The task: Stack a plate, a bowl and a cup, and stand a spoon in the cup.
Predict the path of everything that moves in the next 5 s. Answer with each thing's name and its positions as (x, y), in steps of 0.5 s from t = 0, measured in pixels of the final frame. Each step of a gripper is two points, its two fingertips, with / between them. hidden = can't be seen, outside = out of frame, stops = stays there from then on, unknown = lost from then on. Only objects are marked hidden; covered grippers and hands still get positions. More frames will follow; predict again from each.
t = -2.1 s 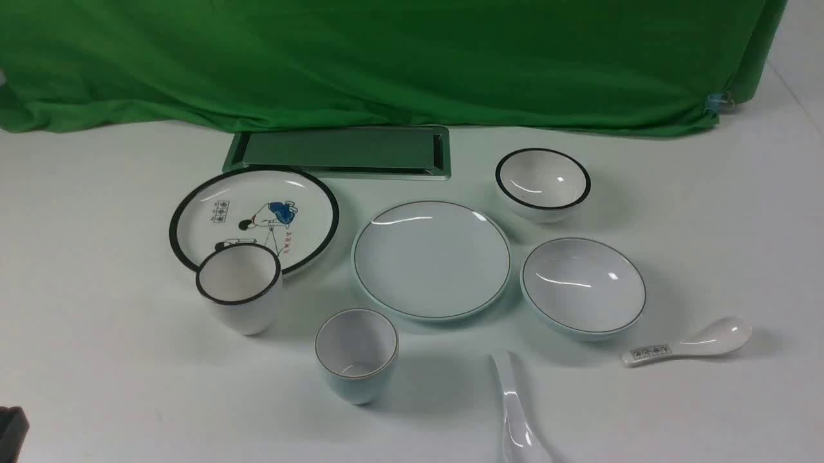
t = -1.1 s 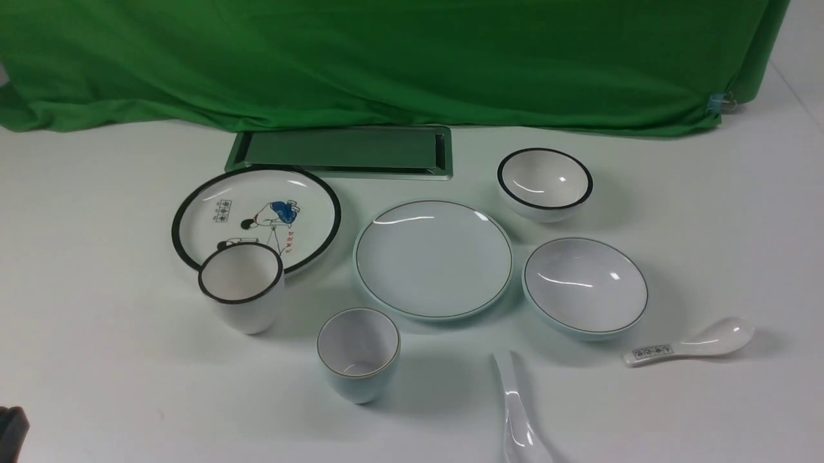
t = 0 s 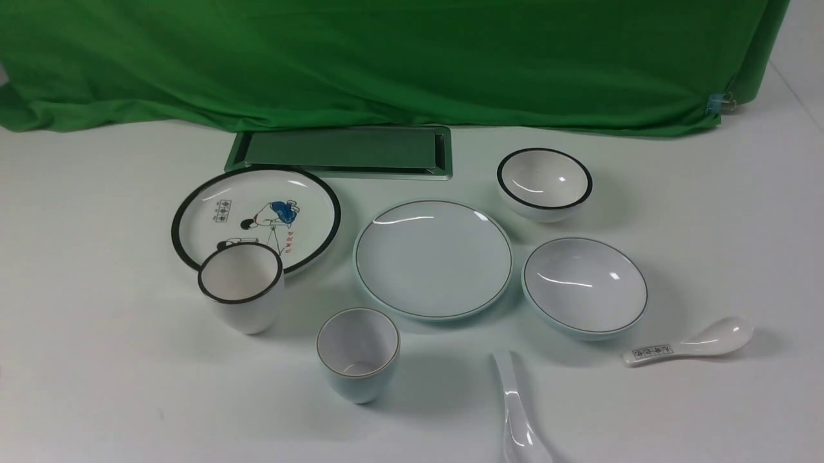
pale blue bowl: (585, 289) (585, 289) (585, 289) (583, 285) (580, 275) (577, 265) (503, 246) (432, 232) (433, 236) stops
robot's left gripper: outside outside outside (124, 232)/(125, 233) (296, 223)/(297, 223) (292, 234)/(292, 234) (255, 233)/(256, 233) (247, 238)/(248, 238) (251, 230)/(252, 231) (336, 287)/(336, 288) (332, 300)/(361, 329)
robot's right gripper: outside outside outside (746, 245)/(748, 244) (645, 259)/(670, 251) (622, 276)/(628, 275) (525, 197)/(530, 195) (474, 216)/(479, 214) (478, 227)/(507, 217) (561, 231)/(589, 213) (588, 267)/(616, 246)

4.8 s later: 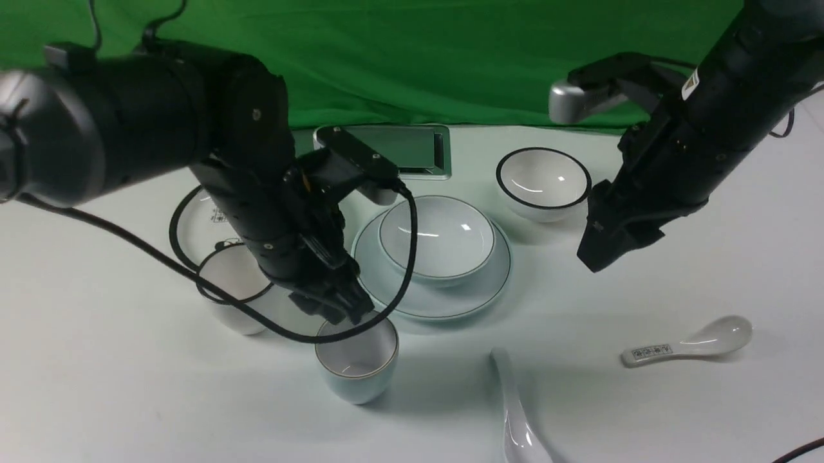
pale blue cup: (358, 355) (358, 355) (430, 184) (437, 229) stops
plain pale ceramic spoon: (519, 415) (519, 415) (519, 415) (519, 415) (519, 415) (519, 415) (522, 416) (556, 387) (480, 198) (428, 144) (424, 189)
robot's left gripper: (328, 300)/(341, 314) (336, 333)/(347, 345) (407, 169)/(410, 171) (420, 212)/(422, 213) (405, 131)/(441, 152) (267, 32)/(281, 40) (195, 291)/(195, 291) (187, 310)/(187, 311) (204, 277)/(204, 278) (217, 230)/(217, 231) (187, 294)/(188, 294)
robot's right gripper: (588, 257)/(616, 236) (585, 263)/(614, 242) (590, 271)/(619, 251) (591, 274)/(622, 255) (588, 272)/(618, 250) (508, 370)/(539, 336) (491, 381)/(537, 356) (514, 374)/(527, 365) (443, 76)/(461, 69) (411, 103)/(427, 97) (406, 136)/(433, 124)

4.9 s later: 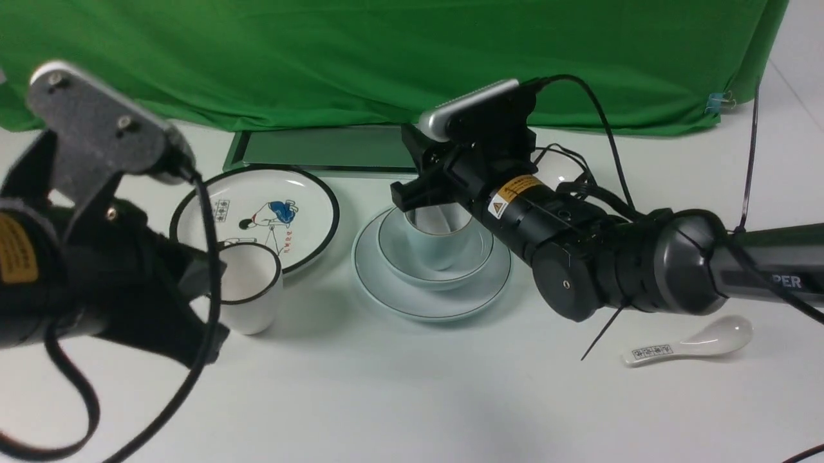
robot's left gripper: (208, 269)/(209, 270) (22, 352)/(23, 352) outside outside outside outside outside outside outside outside outside
robot's right gripper: (406, 133)/(430, 122) (486, 54)/(487, 53) (714, 107)/(716, 105) (809, 130)/(816, 124) (788, 241)/(790, 240) outside outside outside outside outside outside

